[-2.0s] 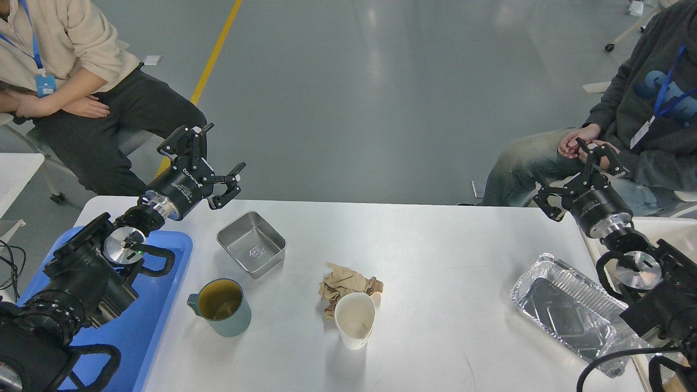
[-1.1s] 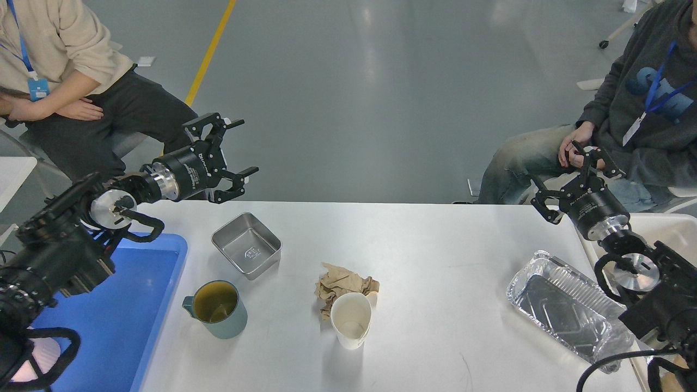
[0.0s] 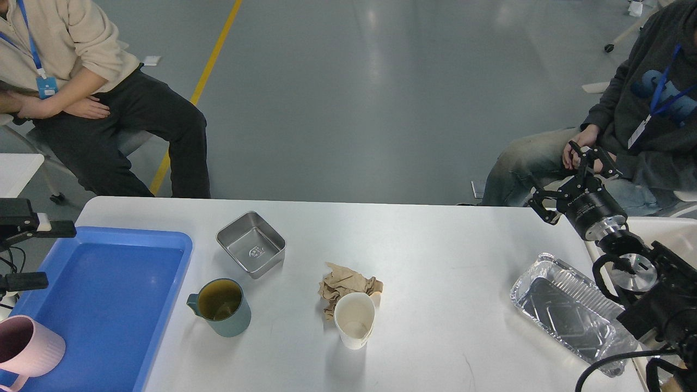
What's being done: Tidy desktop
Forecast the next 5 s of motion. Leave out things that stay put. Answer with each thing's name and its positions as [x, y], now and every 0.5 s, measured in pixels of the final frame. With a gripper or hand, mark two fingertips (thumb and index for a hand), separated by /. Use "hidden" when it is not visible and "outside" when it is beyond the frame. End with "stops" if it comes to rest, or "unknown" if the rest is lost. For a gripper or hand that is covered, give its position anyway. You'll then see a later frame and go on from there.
teal mug: [222, 307] [222, 307] [222, 307] [222, 307] [224, 309] [217, 311] [150, 296] [81, 280] [72, 313] [80, 356] [84, 364]
person's right hand on the left: [11, 93]/[13, 108] [11, 93]/[13, 108] [11, 93]/[13, 108] [11, 93]/[13, 108] [84, 74]/[90, 79] [142, 61]/[148, 54] [136, 67]/[146, 58] [133, 72]/[148, 62] [113, 105]/[116, 110] [75, 153]/[63, 164] [79, 147]/[64, 155]
person's right hand on the right: [594, 156]/[582, 164] [593, 156]/[581, 164] [592, 156]/[580, 164] [592, 156]/[580, 164] [590, 155]/[576, 163] [580, 157]/[561, 165] [585, 159]/[569, 168] [595, 161]/[582, 170] [597, 164]/[584, 173] [589, 164]/[573, 172] [596, 163]/[585, 171]
robot's left gripper: [77, 226]/[49, 273] [175, 277]/[144, 311] [198, 296]/[170, 322] [207, 297]/[187, 315] [205, 313]/[202, 315] [195, 317]/[195, 317] [98, 286]/[98, 286] [35, 262]/[35, 262] [25, 309]/[25, 309] [50, 347]/[50, 347] [60, 360]/[55, 362]
robot's right gripper: [568, 138]/[532, 170] [564, 134]/[527, 166] [566, 133]/[529, 165] [563, 130]/[526, 163] [564, 133]/[527, 166] [564, 133]/[527, 165] [566, 129]/[529, 162] [562, 123]/[525, 156] [564, 126]/[527, 159] [565, 131]/[528, 163] [569, 131]/[531, 164]

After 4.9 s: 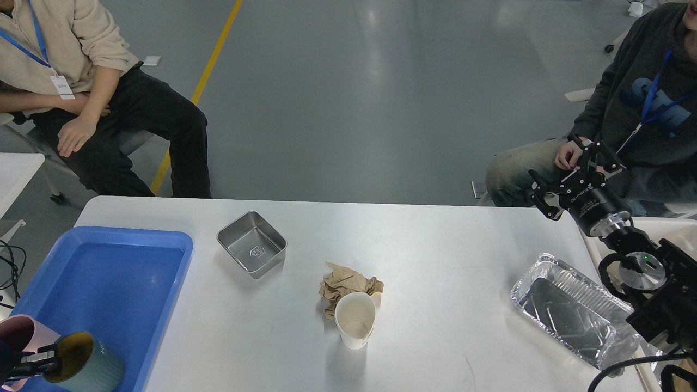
aluminium foil tray: [575, 314] [575, 314] [607, 349] [612, 383] [594, 359] [584, 327] [581, 315] [593, 337] [600, 352] [592, 337] [589, 331]
person's right hand on the left: [80, 147]/[64, 155] [77, 147]/[62, 155] [77, 147]/[62, 155] [77, 147]/[62, 156] [77, 147]/[62, 156] [67, 130]/[54, 139] [14, 38]/[9, 51] [2, 27]/[1, 41] [23, 111]/[15, 126] [45, 126]/[40, 143] [52, 131]/[49, 149]
person's left hand on the right: [573, 159]/[564, 168] [574, 160]/[566, 169] [570, 166]/[559, 174] [567, 171]/[556, 180] [567, 171]/[556, 180] [568, 171]/[557, 179] [568, 168]/[557, 177] [568, 168]/[557, 176] [566, 167]/[555, 175] [568, 166]/[558, 174] [578, 160]/[570, 169]
person's right hand on the right: [595, 166]/[584, 173] [611, 147]/[599, 158] [627, 270]/[622, 280] [638, 358]/[628, 374] [629, 338]/[617, 351] [610, 294]/[600, 302] [604, 282]/[596, 291] [607, 296]/[597, 309] [616, 301]/[604, 314] [638, 246]/[628, 259] [617, 171]/[606, 182]
robot's left gripper: [58, 360]/[54, 361] [83, 351]/[41, 364] [32, 313]/outside [19, 207]/outside [18, 196]/outside [13, 194]/outside [19, 183]/outside [109, 203]/[73, 228] [233, 220]/[200, 236] [230, 230]/[199, 243] [230, 245]/[212, 253]

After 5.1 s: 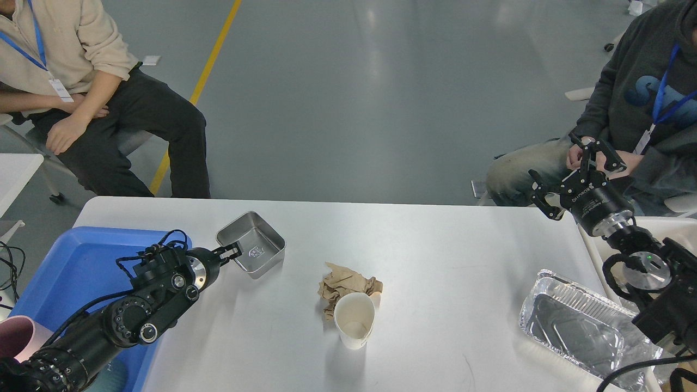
square steel container: [252, 244] [245, 255] [236, 247] [129, 169] [72, 171] [73, 225] [95, 259] [111, 276] stops
person's right hand on the right: [608, 154]/[597, 164] [606, 169]/[594, 177] [606, 169]/[594, 177] [601, 168]/[585, 176] [589, 164]/[573, 172] stops
robot's left gripper: [226, 247]/[216, 252] [221, 252]/[220, 252] [212, 236]/[212, 236] [103, 109]/[103, 109] [31, 158]/[31, 158] [56, 231]/[56, 231] [69, 257]/[68, 257] [88, 271]/[81, 274] [108, 257]/[70, 275] [52, 205]/[20, 237] [5, 141]/outside

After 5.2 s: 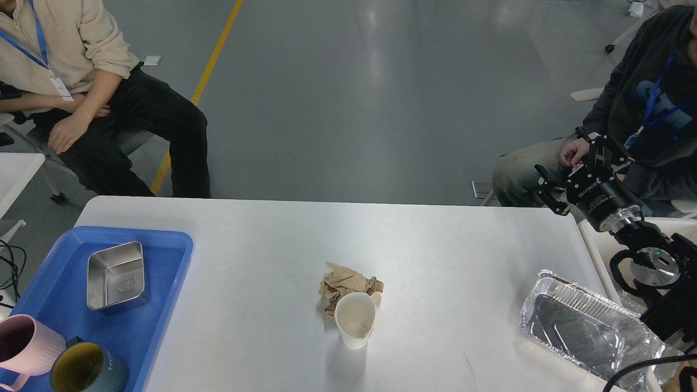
aluminium foil tray: [589, 331] [589, 331] [589, 331] [589, 331] [589, 331] [589, 331] [589, 331] [589, 331] [588, 331] [584, 331] [569, 319]
person's right hand on the right: [587, 167]/[572, 173] [581, 167]/[572, 175] [576, 168]/[572, 178] [575, 169]/[573, 179] [575, 170]/[573, 179] [573, 169]/[571, 179] [574, 169]/[572, 179] stops
robot's left gripper: [18, 84]/[11, 128] [154, 95]/[165, 137] [234, 147]/[256, 184] [234, 155]/[260, 190] [239, 155]/[266, 190] [257, 158]/[285, 192] [244, 175]/[271, 208] [232, 186]/[260, 218] [224, 194]/[251, 227] stops
robot's right gripper: [574, 124]/[537, 158] [581, 124]/[544, 159] [597, 125]/[559, 160] [595, 124]/[559, 159] [590, 159]/[595, 199] outside [663, 301]/outside [622, 329]/[668, 352] [615, 344]/[646, 359] [626, 351]/[626, 351] [606, 328]/[606, 328]

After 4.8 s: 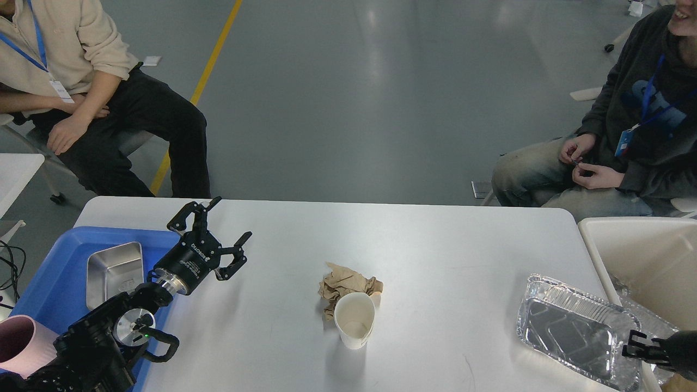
aluminium foil tray: [580, 332] [553, 301] [525, 270] [491, 247] [439, 234] [427, 240] stops
person's left hand on the left: [96, 99]/[109, 109] [96, 99]/[109, 109] [96, 99]/[109, 109] [96, 99]/[109, 109] [96, 99]/[109, 109] [97, 99]/[110, 109] [96, 99]/[109, 110] [89, 80]/[101, 92] [69, 29]/[74, 42] outside outside
person's right hand on the left: [52, 131]/[49, 149] [52, 131]/[49, 149] [52, 131]/[49, 149] [52, 131]/[49, 149] [52, 130]/[49, 148] [53, 130]/[50, 147] [52, 134]/[50, 150] [57, 129]/[54, 144] [63, 121]/[52, 133] outside outside
person's left hand on the right: [576, 156]/[571, 162] [577, 156]/[571, 163] [577, 156]/[571, 163] [576, 156]/[570, 162] [575, 155]/[568, 162] [575, 156]/[568, 163] [575, 156]/[568, 163] [580, 151]/[570, 157] [581, 135]/[573, 141] [594, 134]/[588, 143] [598, 135]/[591, 146]
person's right hand on the right: [579, 166]/[574, 175] [578, 166]/[572, 174] [576, 167]/[571, 173] [576, 167]/[572, 172] [582, 167]/[575, 175] outside outside outside [587, 146]/[580, 153] [597, 148]/[590, 155] [605, 141]/[597, 151]
robot's left gripper: [222, 199]/[248, 231] [218, 198]/[245, 230] [181, 192]/[209, 224] [138, 187]/[170, 219] [116, 160]/[148, 195] [51, 150]/[58, 202] outside [182, 194]/[155, 225] [345, 265]/[305, 272] [360, 301]/[320, 301] [357, 306]/[326, 305]
robot's right gripper: [620, 348]/[620, 348] [611, 292]/[611, 292] [589, 255]/[589, 255] [512, 237]/[512, 237] [477, 234]/[477, 234] [465, 239]/[465, 239] stops

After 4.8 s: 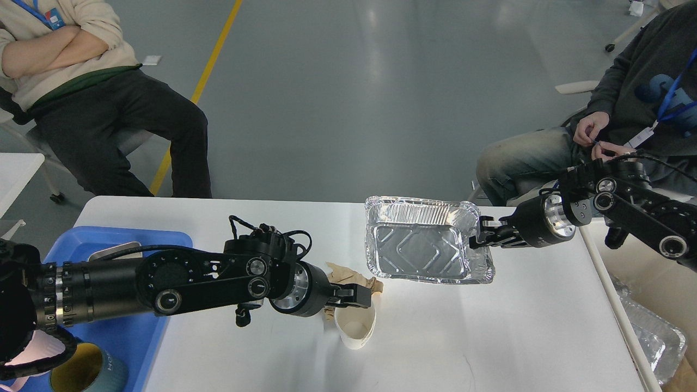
white paper cup: [355, 320] [355, 320] [351, 322] [301, 293] [336, 247] [416, 198] [445, 204] [445, 218] [452, 220] [455, 219] [459, 228]
person's left hand on the right: [594, 134]/[587, 144] [604, 137]/[597, 148] [608, 132]/[603, 141] [599, 128]/[593, 135] [585, 117]/[579, 125] [570, 104]/[563, 111] [565, 100]/[557, 107] [566, 103]/[557, 109] [566, 105]/[555, 112] [567, 106]/[557, 114] [573, 109]/[565, 118]
person's right hand on the right: [600, 144]/[594, 152] [613, 138]/[603, 148] [606, 144]/[597, 152] [611, 130]/[602, 139] [596, 117]/[589, 127] [571, 109]/[566, 118] [563, 107]/[559, 115] [560, 112]/[561, 120] [569, 106]/[565, 114] [566, 110]/[564, 118] [567, 118]/[565, 125]
robot's left gripper: [363, 298]/[328, 298] [347, 313]/[326, 311] [337, 315]/[337, 315] [308, 305]/[308, 305] [302, 187]/[302, 187] [397, 176]/[397, 176] [419, 205]/[418, 205] [437, 217]/[406, 217] [459, 210]/[412, 214] stops

